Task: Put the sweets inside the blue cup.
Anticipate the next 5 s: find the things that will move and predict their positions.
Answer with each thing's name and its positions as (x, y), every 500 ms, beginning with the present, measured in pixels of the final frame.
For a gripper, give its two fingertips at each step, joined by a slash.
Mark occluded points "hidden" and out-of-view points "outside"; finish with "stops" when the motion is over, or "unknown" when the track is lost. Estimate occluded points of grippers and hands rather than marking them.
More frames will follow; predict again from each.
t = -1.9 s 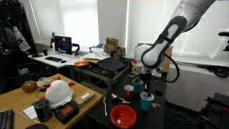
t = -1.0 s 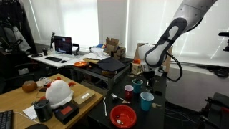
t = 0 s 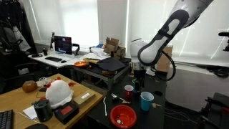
gripper: (143, 87)/(139, 94) (135, 92)/(133, 100) (131, 96)/(127, 103) (127, 100)/(121, 107) (125, 105)/(117, 111) (125, 108)/(116, 114) (124, 111)/(115, 118) (125, 113)/(117, 120) (126, 112)/(117, 119) (127, 111)/(119, 119) (127, 112)/(119, 120)

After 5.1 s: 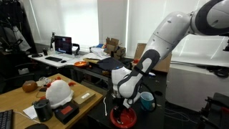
white wrapped sweet: (120, 122) (120, 122) (120, 122) (120, 122) (120, 122) (120, 122) (120, 122) (120, 122) (121, 121) (121, 120) (122, 117)
gripper: (127, 112)/(119, 120) (128, 112)/(120, 121) (127, 114)/(119, 122) (126, 111)/(120, 120) (126, 111)/(120, 120) (125, 110)/(119, 119) (124, 109)/(118, 119) (125, 110)/(118, 120) (125, 111)/(118, 121) (126, 112)/(120, 121) (123, 115)/(121, 118)

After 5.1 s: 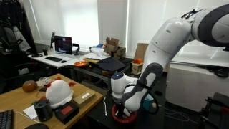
white wrapped sweet: (122, 116) (122, 116) (123, 111) (129, 101) (137, 92) (144, 93) (146, 94) (148, 95) (149, 96) hidden hidden
gripper: (123, 115)/(121, 118) (124, 114)/(123, 116) (124, 111)/(122, 113) (129, 100)/(127, 102) (137, 91)/(134, 93) (143, 91)/(141, 92) (151, 93)/(149, 94) (152, 93)/(150, 94) (151, 93)/(148, 94) (151, 89)/(142, 92) (150, 79)/(140, 82)

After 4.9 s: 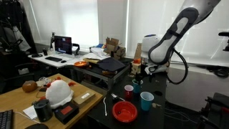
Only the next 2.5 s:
gripper: (149, 82)/(139, 84) (151, 73)/(142, 76) (153, 65)/(144, 67) (154, 59)/(145, 60) (156, 52)/(149, 53) (160, 51)/(153, 52)

